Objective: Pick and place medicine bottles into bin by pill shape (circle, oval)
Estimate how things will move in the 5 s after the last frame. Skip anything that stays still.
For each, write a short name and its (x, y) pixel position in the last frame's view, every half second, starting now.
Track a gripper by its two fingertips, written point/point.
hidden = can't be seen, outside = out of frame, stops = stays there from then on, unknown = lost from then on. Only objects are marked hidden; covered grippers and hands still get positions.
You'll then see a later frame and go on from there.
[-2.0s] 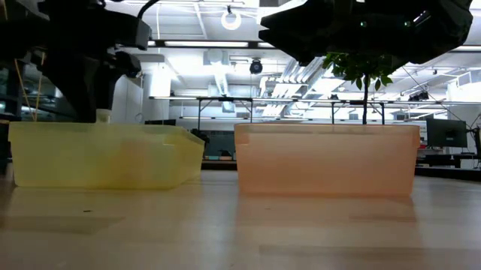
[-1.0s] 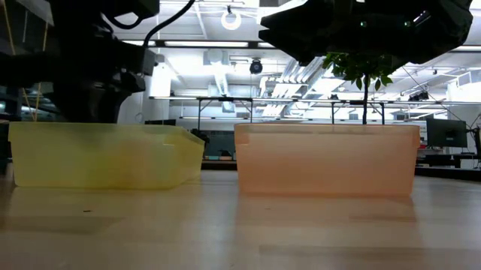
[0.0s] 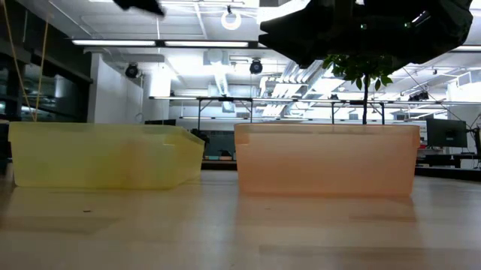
robot's left gripper: (165, 19)/(161, 11) outside (156, 3)/outside stops
robot's right gripper: (259, 28)/(258, 40) (259, 30)/(258, 41) (259, 29)/(258, 41) (258, 28)/(257, 43) (308, 72)/(305, 89) outside outside outside outside outside outside

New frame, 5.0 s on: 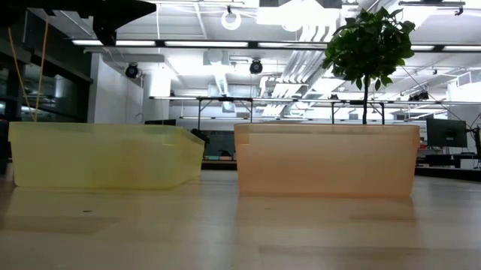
robot's left gripper: (156, 6)/outside (156, 6)/outside (156, 6)/outside (156, 8)/outside (142, 17)/(142, 2) (142, 21)/(142, 6) (142, 18)/(140, 2) outside (148, 1)/outside outside outside
robot's right gripper: outside outside outside outside/(247, 4) (189, 62)/(194, 66) (185, 82)/(188, 84) (304, 44)/(303, 46) outside/(312, 7) (311, 1)/(310, 9) stops

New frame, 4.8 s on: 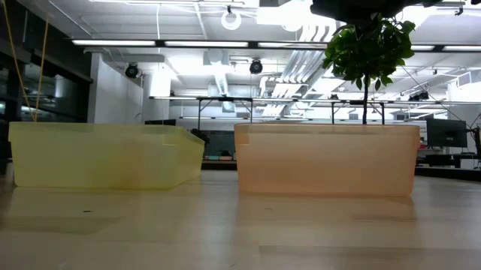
amber pill bottle: hidden hidden hidden hidden hidden hidden (146, 43) (233, 76) hidden hidden hidden
robot's left gripper: outside outside outside outside outside outside (166, 36)/(144, 34) (245, 54)/(239, 55) (269, 112)/(267, 118) (266, 125)/(264, 130) (262, 127)/(259, 133)
robot's right gripper: (311, 2)/(309, 10) (311, 2)/(309, 10) (311, 2)/(309, 10) (311, 3)/(309, 10) (311, 3)/(309, 11) (311, 3)/(309, 11) (311, 2)/(309, 10) outside/(307, 0) outside stops

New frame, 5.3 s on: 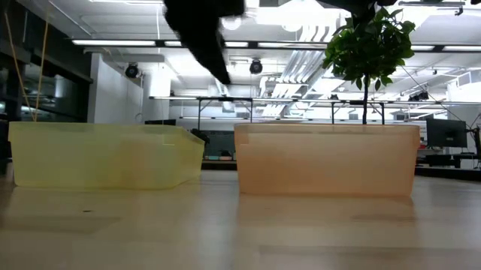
dark pill bottle: hidden hidden hidden hidden hidden (476, 40) (477, 50) hidden (449, 6) (333, 88) hidden
robot's left gripper: (230, 84)/(228, 80) outside outside outside stops
robot's right gripper: outside outside outside outside/(371, 2) outside outside outside outside outside (319, 70)/(323, 73) (314, 143)/(317, 141)

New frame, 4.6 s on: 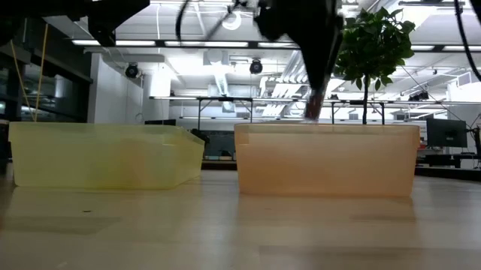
robot's right gripper: (318, 87)/(322, 89) (313, 147)/(316, 145) (310, 157)/(314, 154) (301, 125)/(304, 123) outside/(367, 27) outside outside stops

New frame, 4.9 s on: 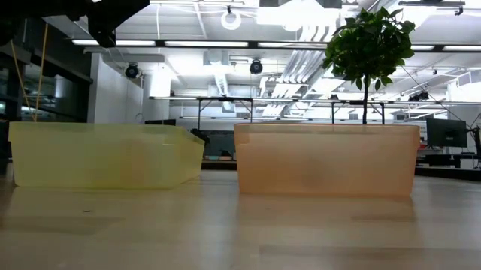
amber pill bottle: hidden hidden hidden hidden hidden hidden hidden hidden (337, 40) (343, 116) hidden
robot's right gripper: outside outside outside outside outside outside outside outside (344, 7)/(347, 29) (345, 116)/(344, 115) (342, 136)/(339, 132)

